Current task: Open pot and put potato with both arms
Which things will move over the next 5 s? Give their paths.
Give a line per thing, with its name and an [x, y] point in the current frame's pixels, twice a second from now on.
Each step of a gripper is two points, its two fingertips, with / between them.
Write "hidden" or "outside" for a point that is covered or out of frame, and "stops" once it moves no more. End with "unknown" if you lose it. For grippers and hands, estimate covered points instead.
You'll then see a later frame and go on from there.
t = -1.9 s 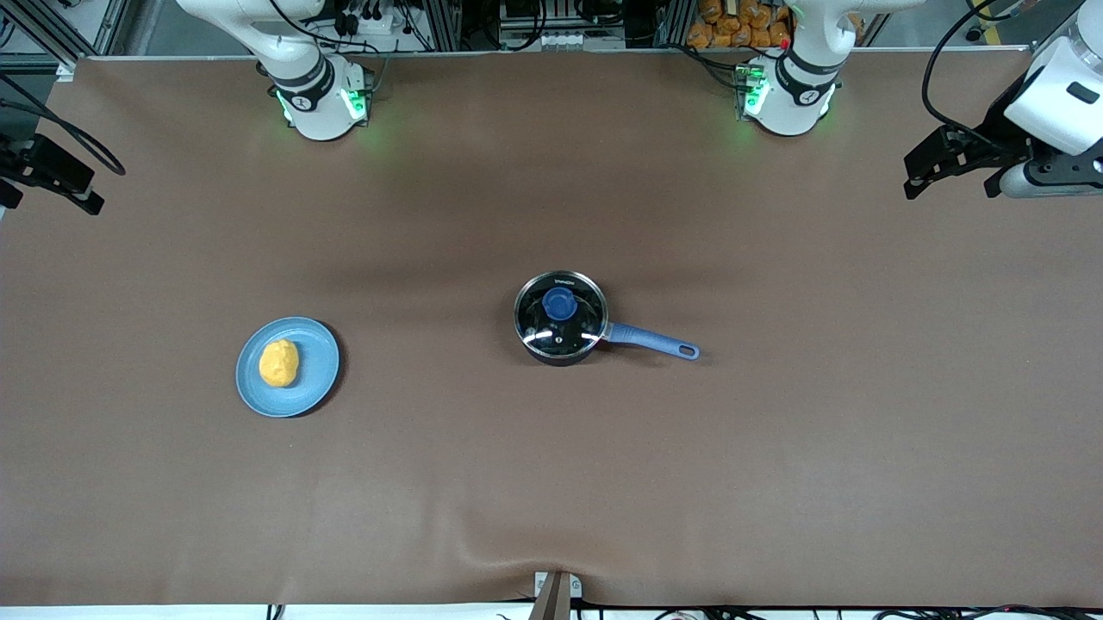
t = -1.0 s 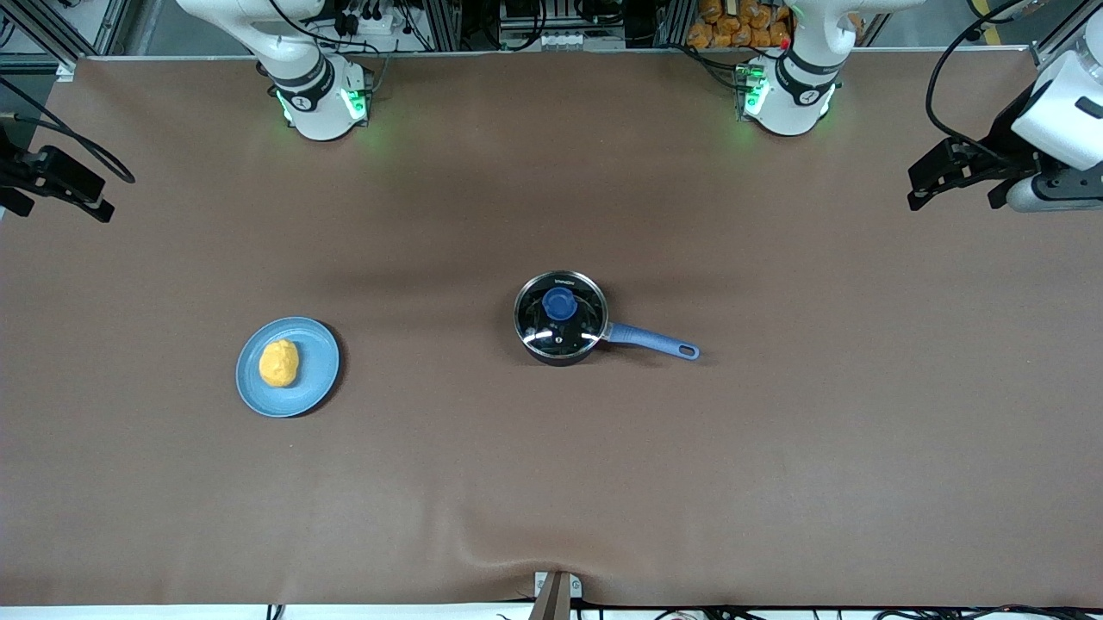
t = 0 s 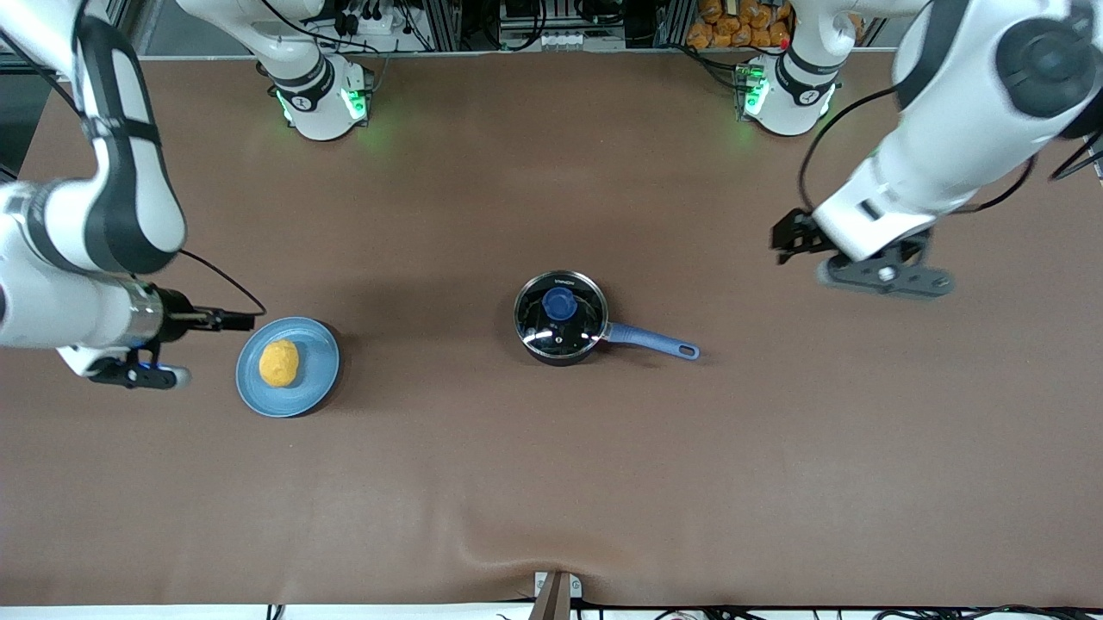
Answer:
yellow potato: [279, 363] [279, 363] [279, 363] [276, 365] [270, 368] [265, 370] [285, 364] [372, 347] [481, 328] [548, 315] [561, 317]
glass lid with blue knob: [560, 315] [560, 315] [560, 315] [560, 315] [560, 315] [561, 315] [573, 315] [727, 314] [823, 330] [830, 340] [821, 347]
robot's left gripper: [782, 259]/[848, 269] [622, 295]/[678, 306] [534, 305]/[585, 298] [532, 307]/[578, 290] [536, 311]/[580, 292] [544, 310]/[572, 298] [556, 306]/[587, 293] [715, 307]/[753, 299] [840, 327]/[873, 326] [825, 336]/[855, 335] [814, 342]/[843, 341]
robot's right gripper: [199, 317]/[249, 322] [236, 353]/[281, 356] [241, 357]/[283, 361] [254, 360]/[293, 365] [265, 364]/[290, 367] [252, 370]/[279, 372] [275, 363]/[300, 366] [363, 343]/[391, 351] [478, 327]/[507, 333] [546, 311]/[574, 312] [546, 313]/[574, 313]

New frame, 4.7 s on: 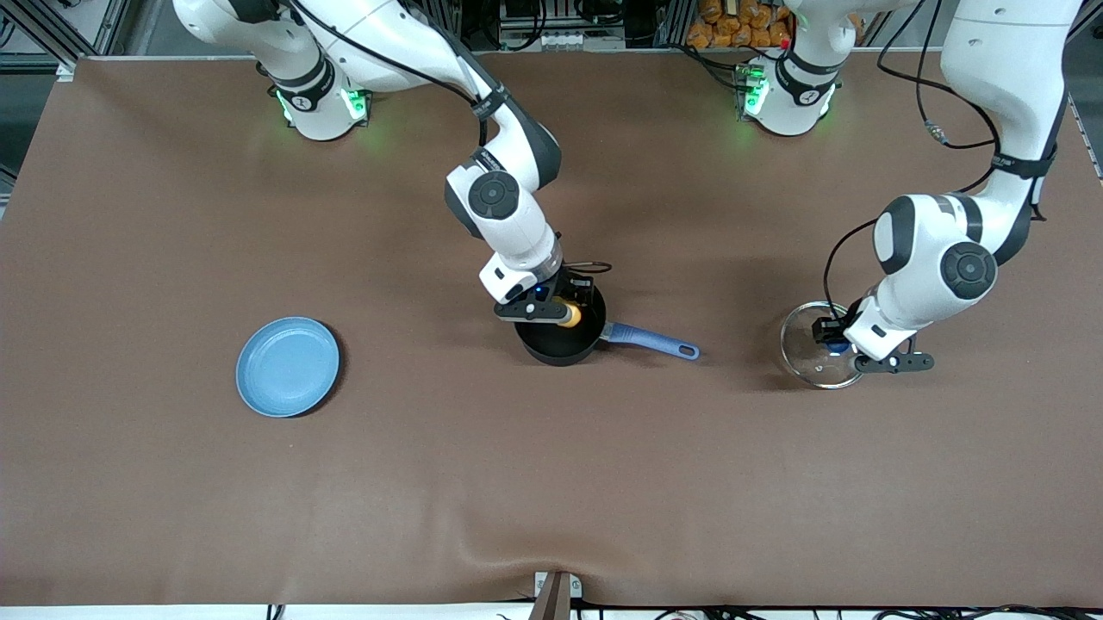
robot's left gripper: [820, 339]/[849, 338] [810, 345]/[850, 343] [841, 335]/[895, 334] [926, 278]/[999, 276] [935, 246]/[1012, 244] [941, 214]/[1020, 213] [933, 203]/[1011, 202] [923, 185]/[1001, 184] [915, 184]/[992, 184] [931, 177]/[1008, 175] [931, 173]/[1008, 171]
robot's right gripper: [552, 308]/[580, 309] [545, 320]/[573, 321] [547, 328]/[574, 329] [538, 323]/[581, 325] [503, 305]/[553, 310] [313, 329]/[373, 343] [181, 318]/[247, 327] [88, 283]/[156, 288] [67, 273]/[135, 278] stops

